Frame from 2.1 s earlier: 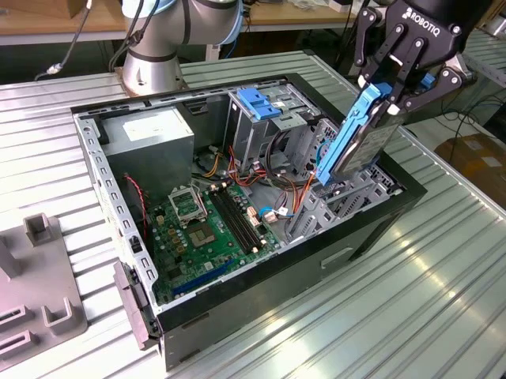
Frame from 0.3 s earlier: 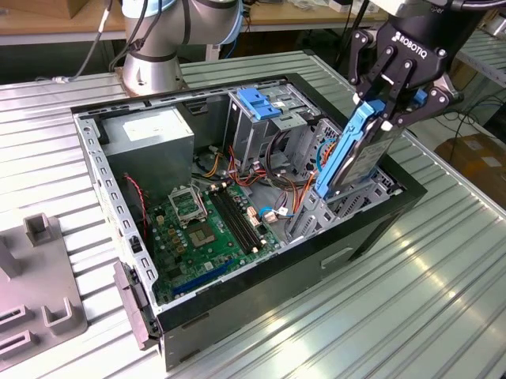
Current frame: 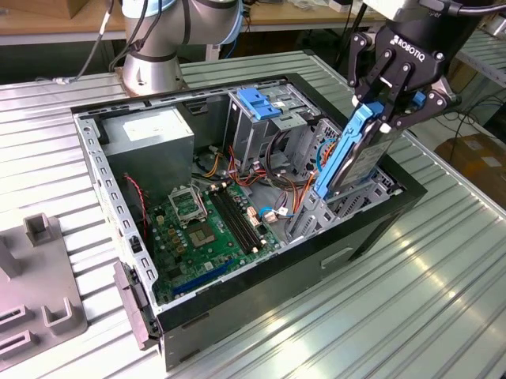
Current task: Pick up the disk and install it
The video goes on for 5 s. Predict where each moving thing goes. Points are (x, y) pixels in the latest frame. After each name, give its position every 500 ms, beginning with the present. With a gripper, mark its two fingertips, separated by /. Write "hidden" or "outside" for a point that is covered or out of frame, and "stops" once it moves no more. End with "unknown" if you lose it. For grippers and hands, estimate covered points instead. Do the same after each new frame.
hard disk in blue caddy: (360, 148) (358, 151) (356, 154) (354, 158) (351, 163) (349, 167) (347, 169) (347, 170) (347, 170) (342, 178) (338, 186)
gripper: (358, 124)/(372, 138) (356, 127)/(370, 141) (354, 130)/(368, 144) (352, 135)/(366, 149) (349, 140)/(362, 154) (347, 145)/(360, 158) (345, 147)/(358, 160) (345, 147)/(358, 160) (345, 147)/(358, 161) (344, 146)/(359, 161) (342, 144)/(361, 164)

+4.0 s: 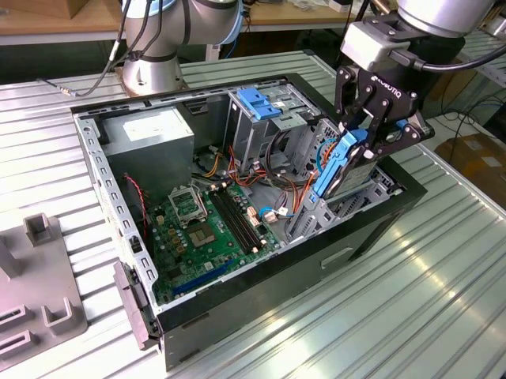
hard disk in blue caddy: (347, 170) (342, 178) (338, 186) (333, 193) (328, 201) stops
gripper: (345, 147)/(358, 161) (344, 146)/(359, 161) (342, 144)/(361, 164) (350, 162)/(350, 162) (350, 162)/(350, 162) (350, 162)/(350, 162) (353, 161)/(353, 161) (360, 158)/(360, 158) stops

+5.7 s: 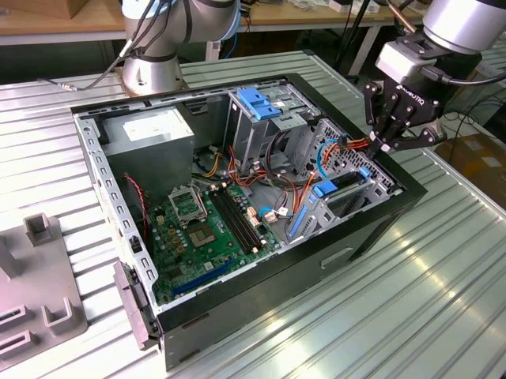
gripper: (372, 154)/(372, 154) (374, 153)/(374, 153) (374, 153)/(374, 153) (373, 152)/(373, 153) (373, 152)/(373, 152) (376, 150)/(376, 150) (377, 147)/(377, 147) (378, 146)/(378, 146) (378, 145)/(378, 145) (376, 142)/(376, 142) (375, 139)/(375, 139)

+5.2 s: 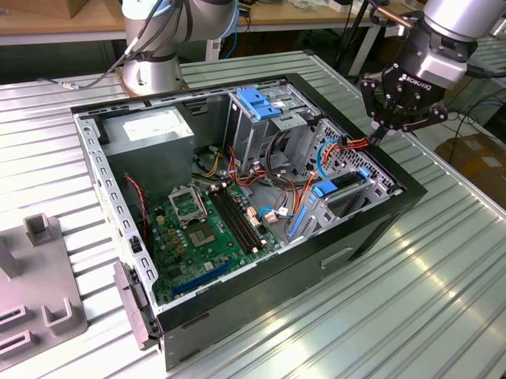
gripper: (375, 138)/(375, 138) (375, 137)/(376, 138) (373, 134)/(373, 134) (364, 130)/(375, 134) (363, 132)/(374, 135) (363, 134)/(374, 137) (363, 135)/(375, 137) (365, 137)/(377, 139) stops

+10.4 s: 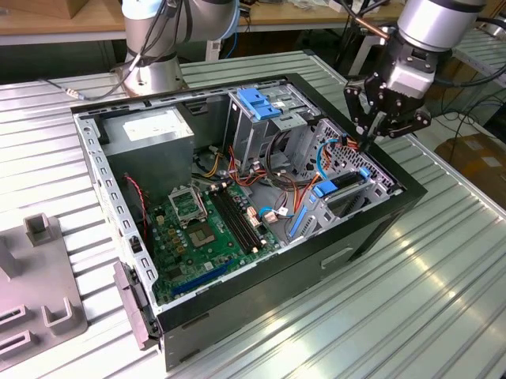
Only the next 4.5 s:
gripper: (362, 142)/(367, 144) (360, 144)/(364, 146) (360, 144)/(364, 147) (359, 145)/(363, 147) (359, 145)/(363, 147) (359, 145)/(363, 147) (359, 146)/(363, 148) (357, 147)/(361, 150) stops

